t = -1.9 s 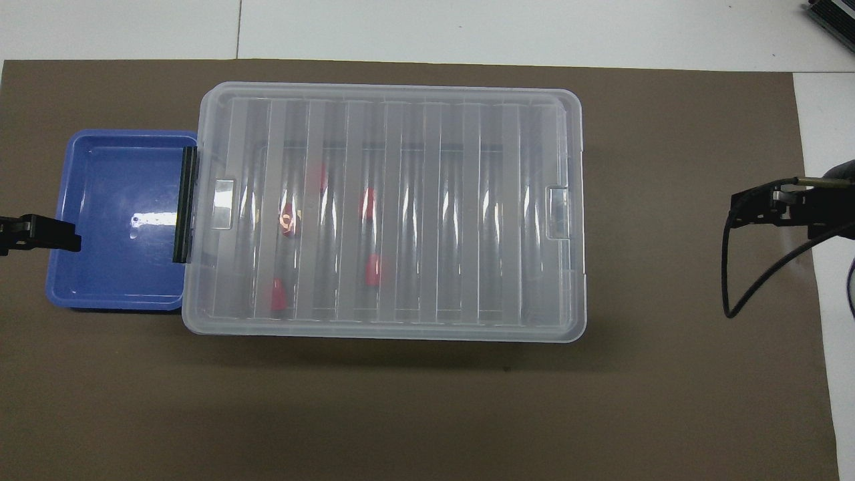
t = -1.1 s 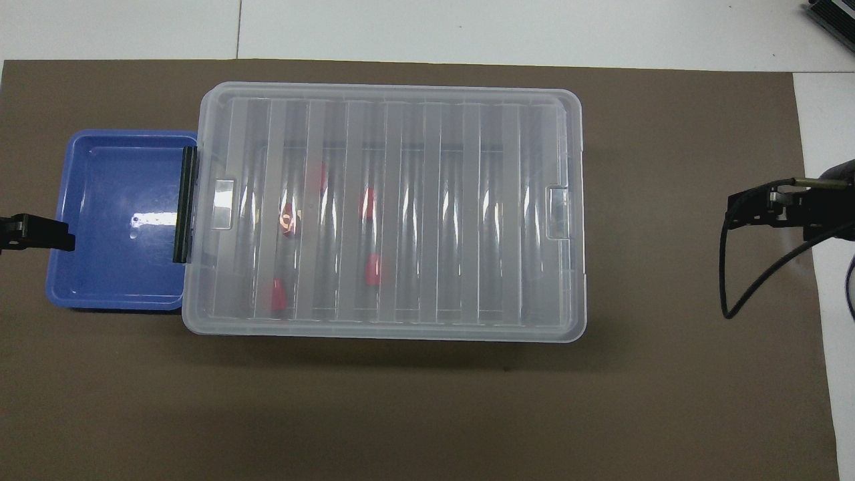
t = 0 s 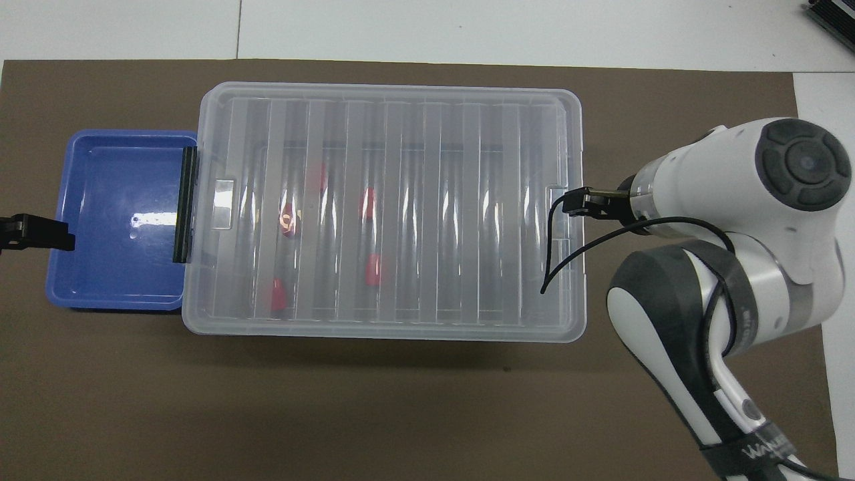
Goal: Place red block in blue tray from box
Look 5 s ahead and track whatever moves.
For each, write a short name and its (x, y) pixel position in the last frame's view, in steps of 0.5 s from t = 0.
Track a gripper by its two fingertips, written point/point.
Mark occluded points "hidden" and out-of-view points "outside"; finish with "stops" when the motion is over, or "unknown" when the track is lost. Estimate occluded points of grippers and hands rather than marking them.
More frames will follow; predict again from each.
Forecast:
clear ribbed plastic lid: (389, 210) (394, 210) (449, 211) (487, 212) (535, 214) (540, 214) (551, 214) stops
robot's left gripper: (64, 241)/outside (63, 237)/outside (68, 232)/outside (115, 222)/(44, 224) (238, 207)/(171, 219) (294, 212)/(239, 224) (299, 224)/(247, 235) (312, 221)/(263, 231) (321, 217)/(275, 225) (317, 215)/(276, 224) (306, 218)/(288, 222)
robot's right gripper: (626, 225)/(570, 217) (630, 239)/(575, 233) (688, 234)/(632, 231) (749, 231)/(694, 234) (769, 231)/(715, 236) (775, 230)/(720, 236) (788, 229)/(733, 235) (804, 219)/(745, 223) (774, 220)/(708, 212) (776, 218)/(705, 206) (782, 222)/(709, 208)

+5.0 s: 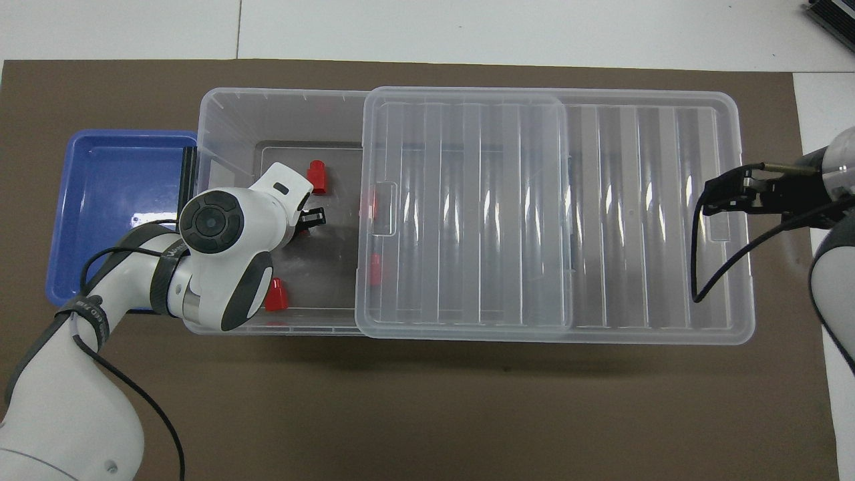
clear ribbed plastic lid: (553, 214) (553, 214) (553, 214) (553, 214) (553, 214) (552, 214) (529, 213) (459, 211) (421, 211) (400, 211) (392, 210)
red block: hidden (292, 221) (255, 221) (153, 215) (93, 215) (98, 209) (116, 215) (130, 215) stops
robot's left gripper: (305, 218)/(289, 221) (300, 218)/(284, 223) (269, 216)/(248, 223) (153, 210)/(128, 215) (74, 215)/(51, 214) (108, 217)/(89, 216) (128, 222)/(110, 222) (135, 219)/(117, 219) (128, 206)/(78, 204) (65, 204)/outside outside
robot's right gripper: (782, 222)/(709, 209) (782, 223)/(709, 210) (785, 225)/(714, 211) (790, 228)/(751, 218) (780, 228)/(780, 228) (756, 227)/(755, 227) (712, 223)/(712, 223) (656, 225)/(656, 225) (619, 230)/(618, 230) (597, 232)/(597, 232) (591, 234)/(591, 234)

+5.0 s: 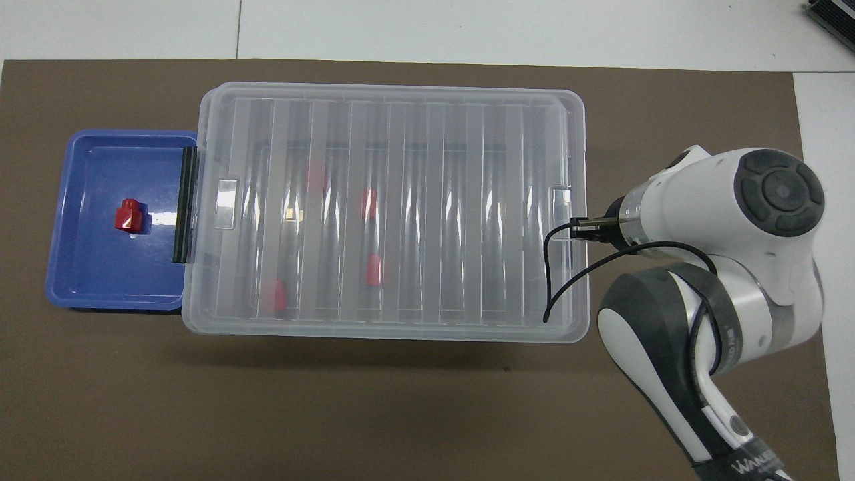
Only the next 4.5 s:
robot's left gripper: outside outside (53, 234)/outside (41, 235)/outside (33, 234)/outside stops
robot's right gripper: (591, 234)/(591, 234) (586, 235)/(586, 235) (598, 230)/(597, 230) (689, 230)/(657, 224) (765, 226)/(700, 210) (798, 226)/(726, 210) (801, 239)/(728, 223) (797, 242)/(725, 226) stops

